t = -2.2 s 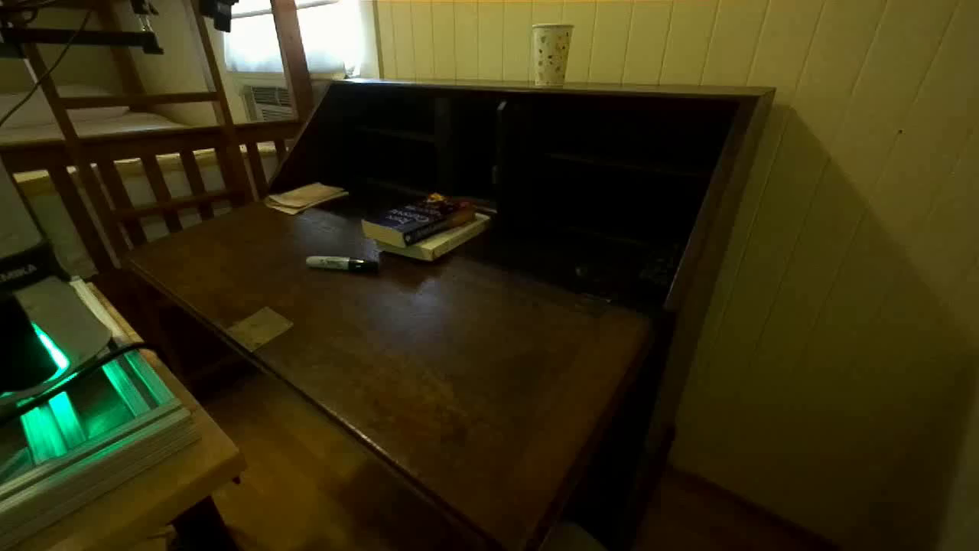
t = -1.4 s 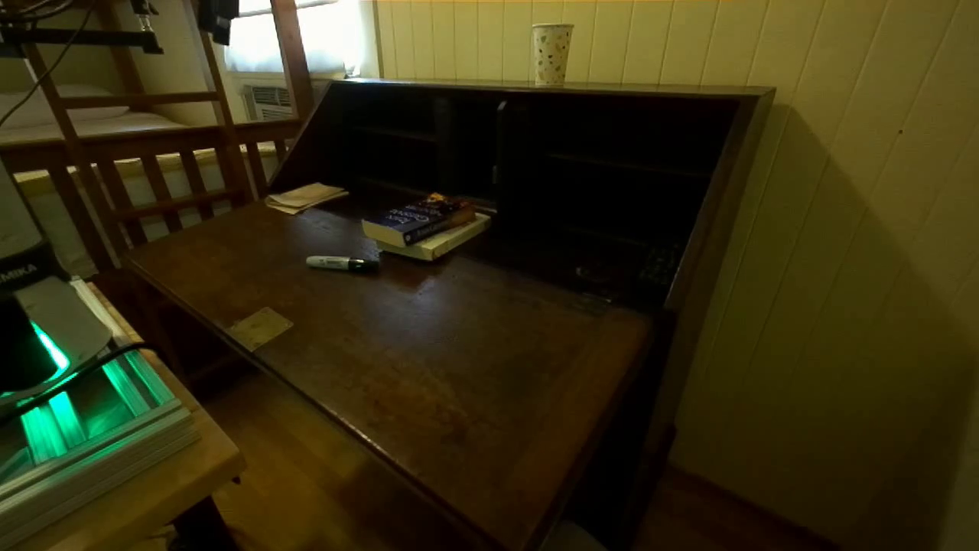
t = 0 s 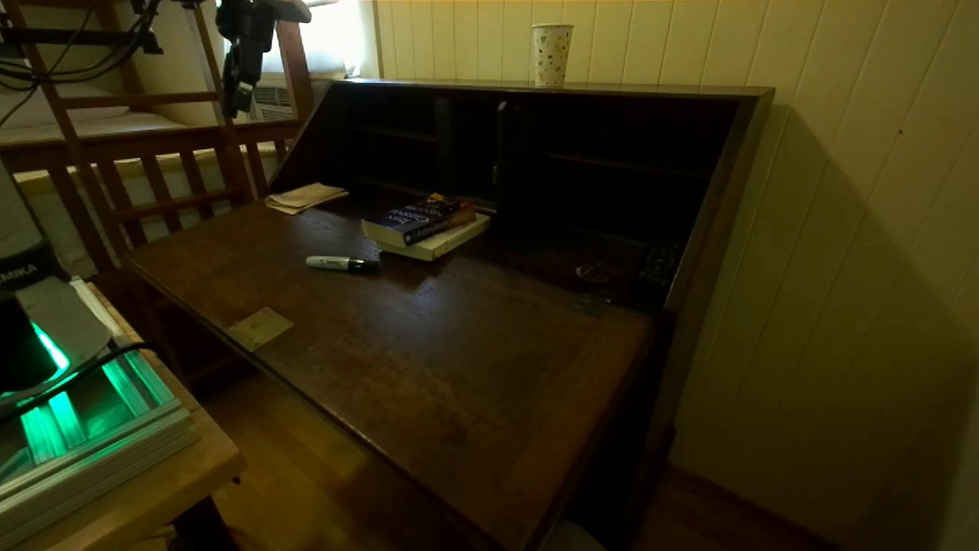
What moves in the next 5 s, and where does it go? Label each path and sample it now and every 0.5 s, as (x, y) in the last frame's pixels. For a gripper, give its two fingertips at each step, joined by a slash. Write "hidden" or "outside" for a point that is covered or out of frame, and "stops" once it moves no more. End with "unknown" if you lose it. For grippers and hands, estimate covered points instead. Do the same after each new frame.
gripper: (244, 110)/(233, 117) (269, 115)/(257, 123) (300, 140)/(287, 146) (311, 150)/(299, 152) (313, 149)/(301, 152) (343, 151)/(327, 157) (359, 176)/(337, 181) (368, 193)/(342, 204) (374, 201)/(352, 218) (380, 211)/(361, 228) (395, 211)/(375, 230)

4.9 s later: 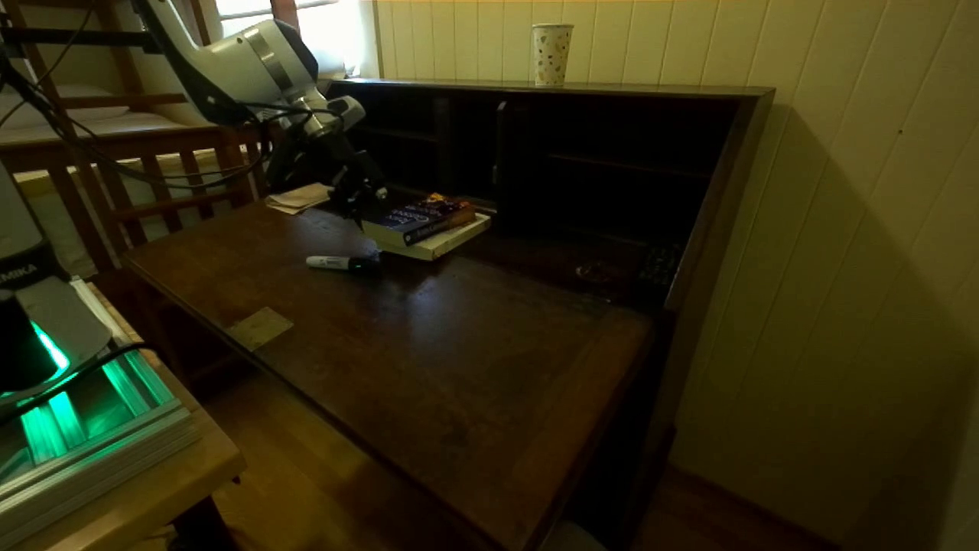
blue and orange paperback book: (418, 220) (419, 219) (422, 216) (426, 213) (429, 211) (432, 203) (431, 201) (426, 208) (422, 215) stops
gripper: (391, 212)/(372, 230) (400, 216)/(381, 234) (403, 221)/(392, 232) (405, 219)/(396, 227) (406, 217)/(399, 224) (410, 197)/(404, 204) (412, 168)/(406, 175) (408, 169)/(402, 176) (396, 196)/(389, 201) (391, 206)/(379, 215) (391, 208)/(376, 218)

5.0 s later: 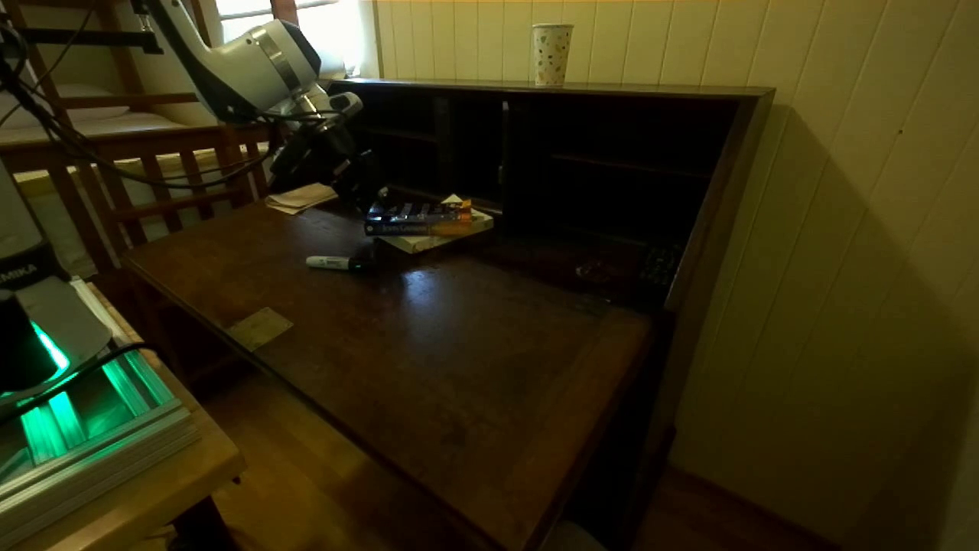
blue and orange paperback book: (419, 217) (419, 217) (420, 216) (422, 214) (422, 211) (424, 210) (434, 211) (439, 217) stops
gripper: (391, 208)/(376, 218) (395, 202)/(373, 216) (398, 209)/(377, 222) (405, 207)/(394, 214) (404, 206)/(395, 211) (400, 190)/(390, 196) (400, 151)/(391, 159) (400, 142)/(391, 150) (410, 149)/(390, 167) (411, 166)/(392, 191) (416, 166)/(398, 193)

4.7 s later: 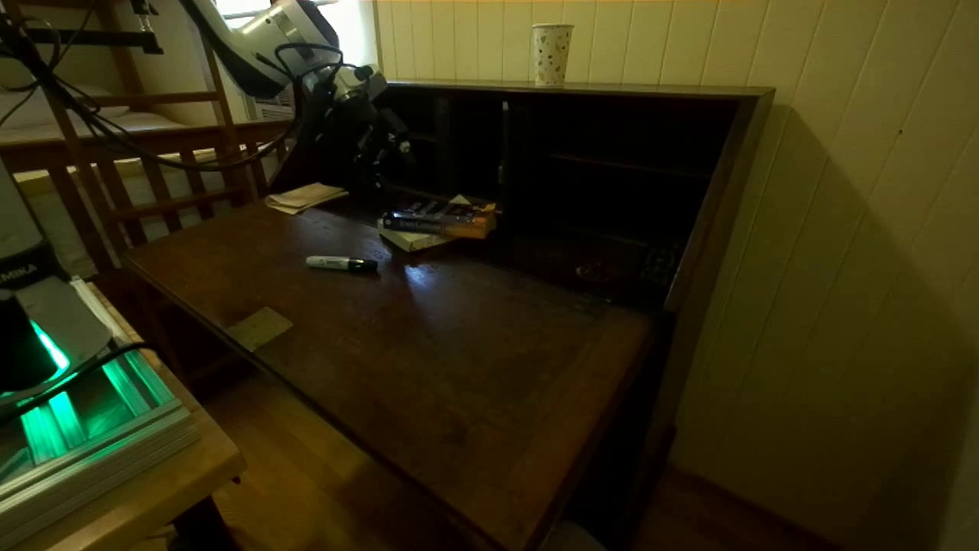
gripper: (414, 165)/(396, 191) (417, 171)/(398, 198) (419, 178)/(401, 206) (425, 182)/(406, 211) (427, 188)/(411, 215) (427, 183)/(411, 213) (423, 184)/(411, 208) (419, 194)/(410, 210) (417, 186)/(400, 216) (405, 180)/(388, 210) (403, 142)/(388, 170)

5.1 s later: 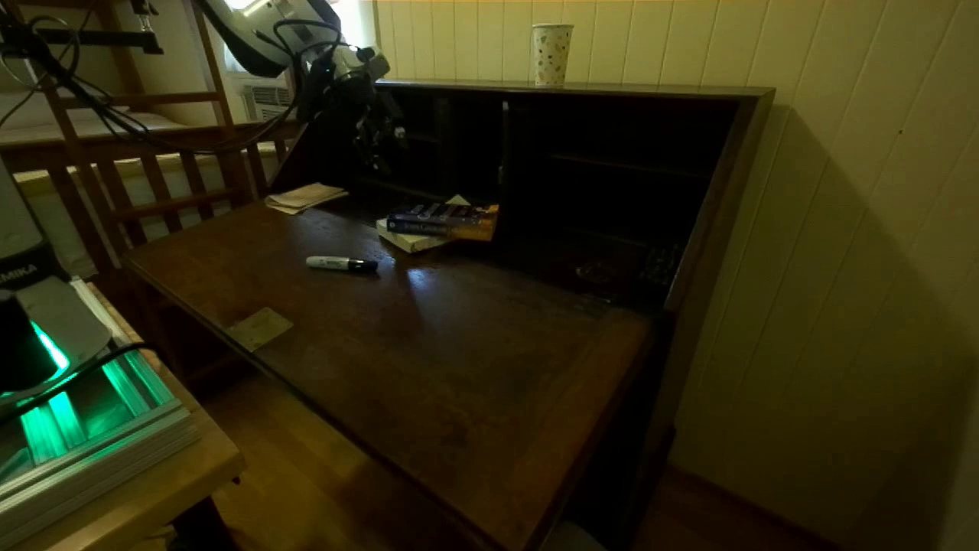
blue and orange paperback book: (444, 220) (444, 220) (444, 220) (444, 219) (441, 217) (433, 214) (420, 211) (411, 208) (416, 209) (421, 214) (421, 221)
cream paperback book: (433, 225) (433, 225) (433, 225) (433, 225) (434, 223) (429, 221) (419, 219) (411, 217) (409, 219) (407, 225) (404, 234)
gripper: (408, 150)/(392, 174) (420, 173)/(409, 182) (418, 198)/(417, 198) (420, 203)/(420, 203) (416, 208)/(416, 208) (406, 202)/(406, 202) (392, 199)/(391, 199) (384, 198)/(384, 198) (388, 202)/(387, 202) (395, 208)/(394, 208) (396, 223)/(395, 223)

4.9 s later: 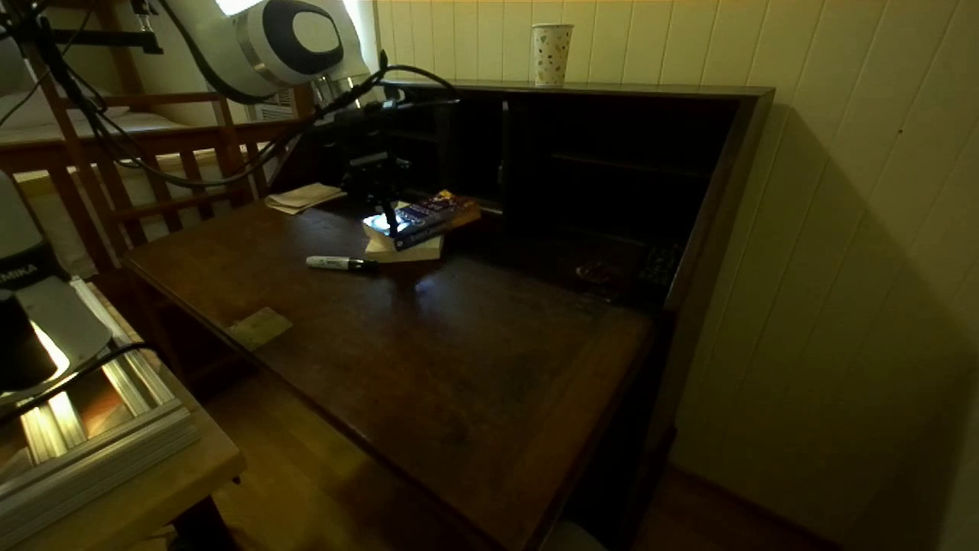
gripper: (396, 222)/(395, 222) (408, 208)/(408, 208) (426, 196)/(425, 196) (440, 202)/(440, 202) (428, 215)/(428, 215) (428, 214)/(427, 214) (421, 208)/(421, 208) (416, 210)/(416, 210) (415, 200)/(403, 197) (394, 181)/(365, 178) (369, 164)/(335, 168)

